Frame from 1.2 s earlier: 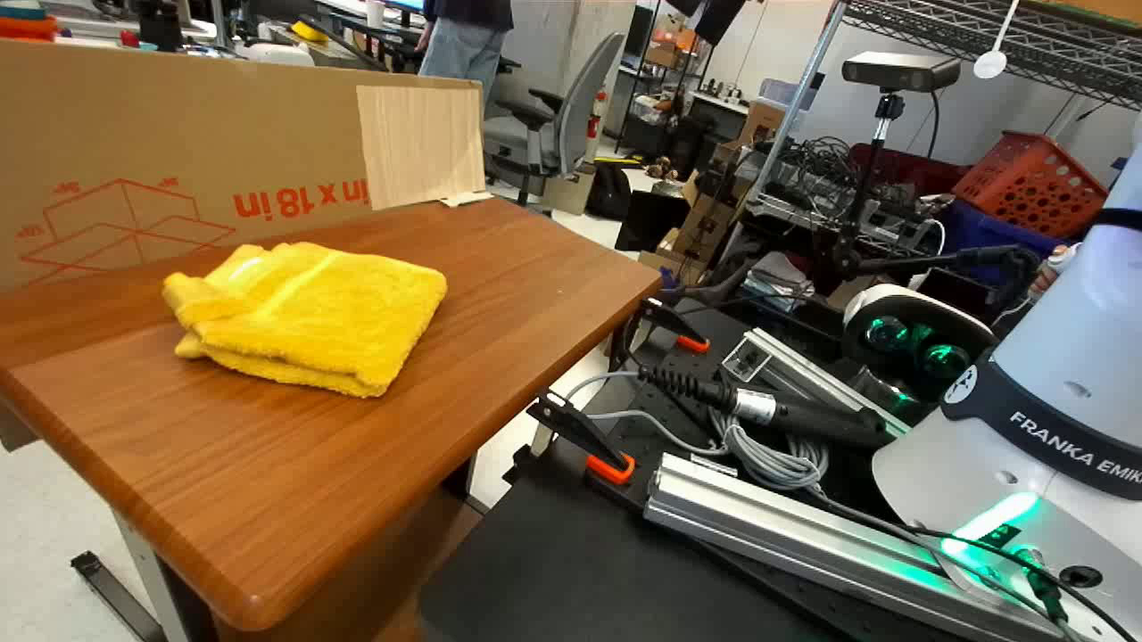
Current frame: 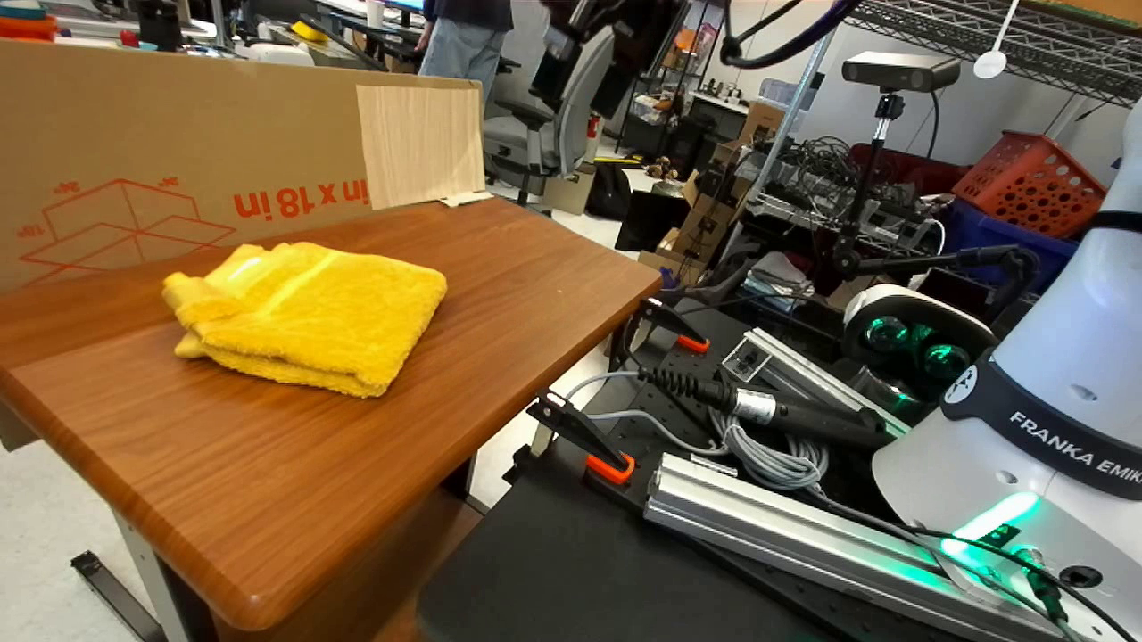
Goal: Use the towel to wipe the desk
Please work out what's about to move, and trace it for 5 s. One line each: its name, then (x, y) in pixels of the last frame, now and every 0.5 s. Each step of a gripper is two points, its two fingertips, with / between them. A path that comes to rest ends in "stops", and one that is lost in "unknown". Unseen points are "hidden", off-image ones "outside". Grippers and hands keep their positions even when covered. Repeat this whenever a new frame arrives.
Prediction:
yellow folded towel: (309, 316) (309, 316) (309, 316) (326, 313) (345, 309) (364, 305) (498, 289) (591, 265) (605, 249) (584, 241) (577, 242)
gripper: (597, 113)/(547, 97) (528, 175)/(460, 169) (524, 185)/(455, 177) (473, 231)/(395, 229) (393, 289)/(297, 302) (420, 321)/(334, 337) (546, 312)/(482, 323) (633, 279)/(578, 273) (638, 265)/(584, 251) (565, 246)/(505, 229) (538, 251)/(474, 234)

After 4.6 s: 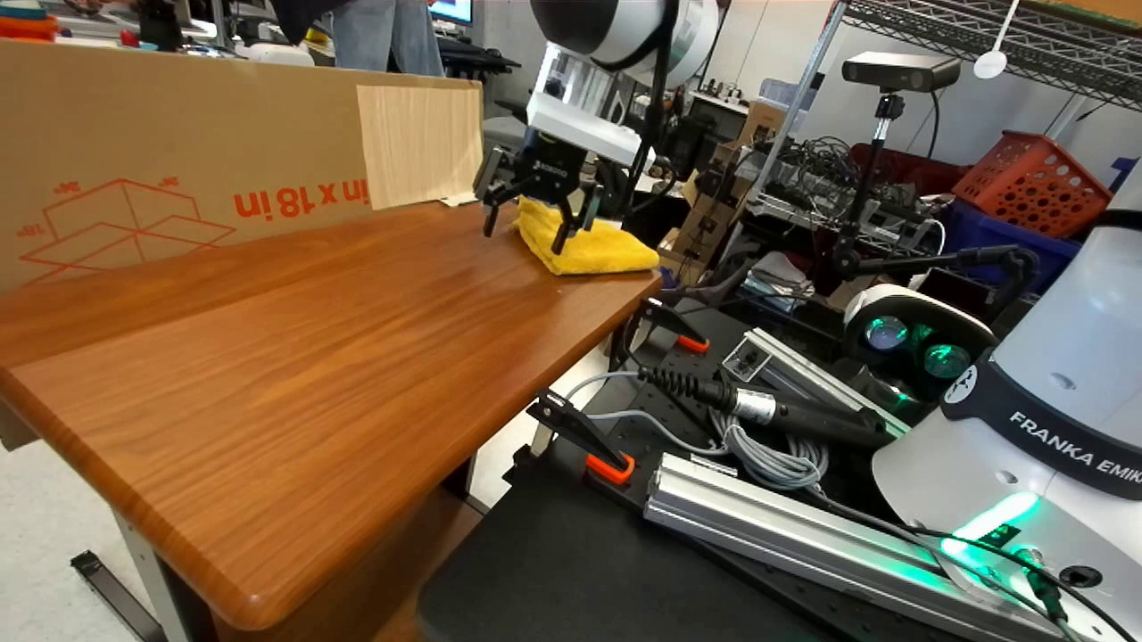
yellow folded towel: (582, 239) (576, 243) (578, 246) (572, 252) (556, 258) (479, 261) (458, 250) (453, 243) (459, 243) (472, 254) (413, 302)
gripper: (552, 251)/(489, 235) (540, 246)/(476, 227) (563, 264)/(502, 246) (583, 301)/(522, 290) (543, 301)/(477, 294) (423, 281)/(338, 259) (404, 267)/(326, 235) (388, 204)/(318, 152) (442, 228)/(377, 181) (504, 292)/(436, 268) (461, 324)/(376, 317)

